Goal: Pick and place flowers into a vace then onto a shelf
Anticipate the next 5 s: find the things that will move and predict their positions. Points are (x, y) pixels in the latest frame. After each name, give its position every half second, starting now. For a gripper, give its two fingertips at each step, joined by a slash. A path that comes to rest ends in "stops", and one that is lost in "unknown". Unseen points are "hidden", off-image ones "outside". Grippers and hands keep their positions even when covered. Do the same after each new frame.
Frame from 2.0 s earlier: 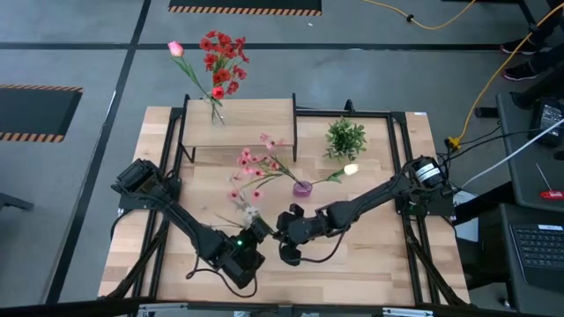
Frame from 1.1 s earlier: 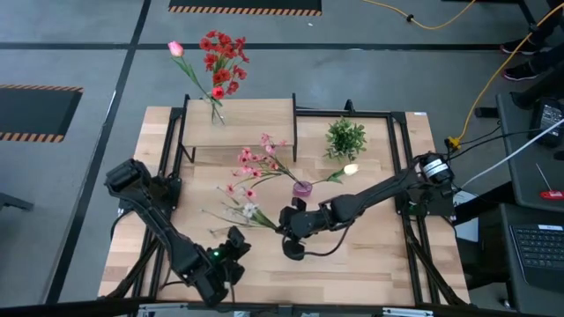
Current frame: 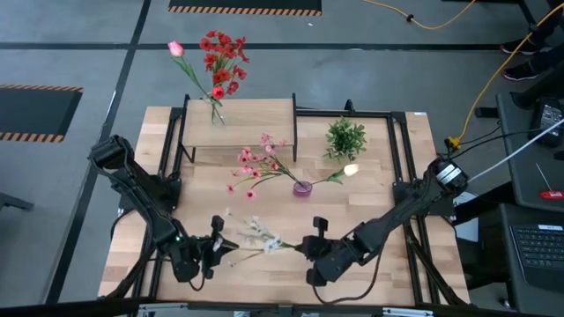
white flower spray: (261, 239) (269, 230) (291, 204) (303, 170) (305, 158) (303, 157) (299, 160) (295, 162) (283, 172) (269, 178) (264, 179)
pink flower spray: (264, 168) (264, 168) (264, 168) (265, 167) (265, 165) (266, 168) (267, 165) (267, 163) (270, 162) (273, 157) (273, 156)
robot's right gripper: (296, 249)/(296, 249) (300, 238)/(300, 238) (296, 214)/(297, 214) (296, 179)/(296, 179) (302, 174)/(302, 174) (300, 174)/(300, 174) (299, 175)/(299, 175) (299, 176)/(299, 176) (296, 183)/(298, 180) stops

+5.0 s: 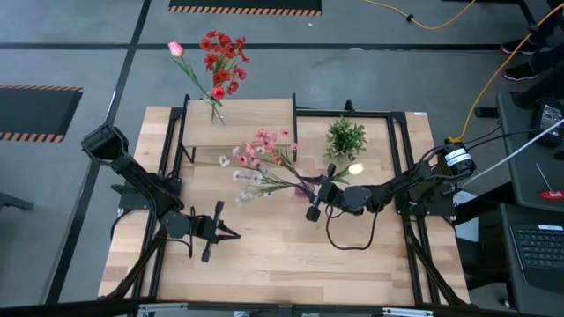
white flower spray: (264, 179) (262, 174) (262, 173) (262, 173) (262, 173) (262, 173) (262, 173) (262, 172) (265, 170) (268, 168) (271, 167)
robot's left gripper: (241, 237)/(241, 237) (241, 237)/(241, 237) (241, 237)/(241, 237) (240, 242)/(240, 242) (255, 240)/(255, 240) (273, 227)/(273, 228) (276, 203)/(278, 206) (279, 189)/(285, 197) (280, 183)/(286, 191) (282, 177)/(289, 186) (289, 178)/(295, 187)
robot's right gripper: (295, 184)/(298, 178) (293, 193)/(296, 186) (282, 198)/(285, 190) (289, 213)/(291, 207) (307, 234)/(307, 234) stops

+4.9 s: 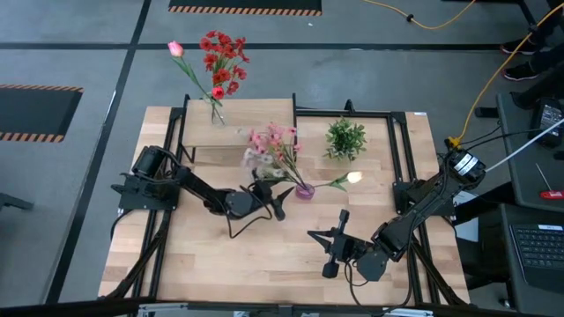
white flower spray: (271, 166) (271, 170) (272, 174) (272, 177) (272, 179) (271, 182) stops
robot's left gripper: (287, 178)/(293, 187) (292, 180)/(297, 190) (297, 186)/(301, 196) (293, 190)/(296, 201) (283, 191)/(286, 201) (278, 209)/(280, 220) (256, 222)/(256, 234) (242, 236)/(242, 239) (237, 237)/(237, 238) stops
robot's right gripper: (308, 233)/(308, 232) (308, 233)/(308, 232) (308, 233)/(308, 232) (308, 233)/(308, 232) (308, 233)/(308, 233) (308, 233)/(308, 233) (312, 245)/(312, 244) (323, 246)/(323, 245) (319, 234)/(320, 233) (316, 236)/(321, 221) (313, 218)/(321, 201)

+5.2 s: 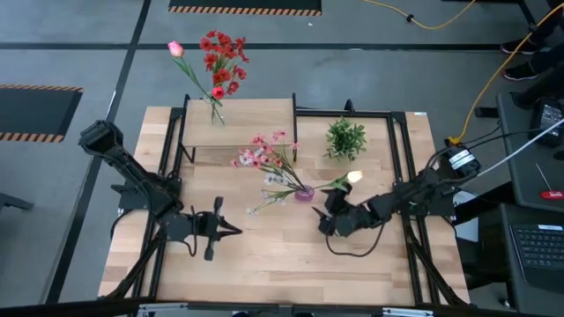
white flower spray: (271, 184) (271, 184) (273, 188) (272, 189) (271, 189) (271, 187) (274, 179) (273, 156) (273, 133) (266, 119) (251, 118)
purple glass vase: (304, 194) (304, 194) (305, 194) (304, 194) (304, 195) (304, 196) (306, 188) (303, 170) (300, 152) (294, 138) (283, 129)
pink flower spray: (272, 160) (272, 160) (271, 164) (270, 164) (270, 165) (271, 166) (274, 154) (272, 131) (270, 109) (261, 94) (243, 92)
white tulip: (337, 182) (334, 180) (336, 175) (335, 175) (335, 175) (335, 172) (340, 164) (341, 145) (341, 126) (334, 110) (318, 98)
robot's right gripper: (313, 208)/(321, 192) (306, 202)/(313, 186) (303, 200)/(309, 184) (300, 200)/(305, 183) (299, 202)/(303, 188) (299, 201)/(302, 190) (300, 195)/(303, 184) (295, 178)/(298, 166) (292, 144)/(297, 134) (287, 143)/(291, 133) (274, 137)/(276, 125)

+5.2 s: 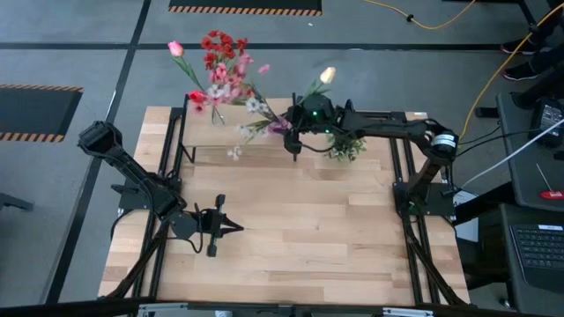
robot's right gripper: (274, 131)/(277, 120) (276, 125)/(279, 115) (277, 127)/(281, 117) (276, 128)/(281, 116) (276, 128)/(280, 116) (276, 130)/(281, 115) (277, 131)/(282, 115) (280, 131)/(285, 115) (282, 131)/(287, 114) (286, 136)/(290, 118) (297, 139)/(302, 122)

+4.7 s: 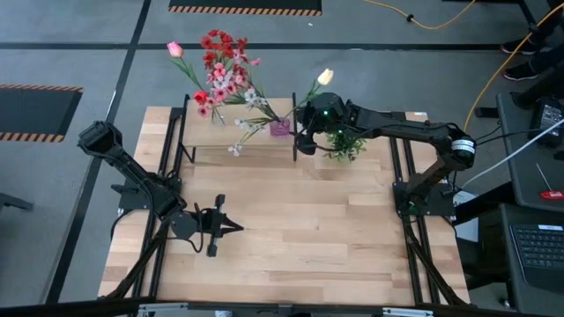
robot's left gripper: (244, 229)/(244, 229) (244, 228)/(244, 229) (239, 220)/(239, 220) (228, 206)/(228, 206) (220, 196)/(220, 196) (223, 183)/(223, 183) (224, 174)/(224, 174) (223, 162)/(223, 162) (222, 156)/(222, 156) stops
robot's right gripper: (288, 133)/(293, 115) (299, 144)/(302, 130) (307, 150)/(308, 149) (305, 174)/(305, 173) (309, 176)/(309, 176) (319, 172)/(319, 171) (320, 164)/(320, 164) (321, 160)/(321, 160) (329, 168)/(329, 168) (331, 176)/(331, 175) (336, 180)/(336, 180)

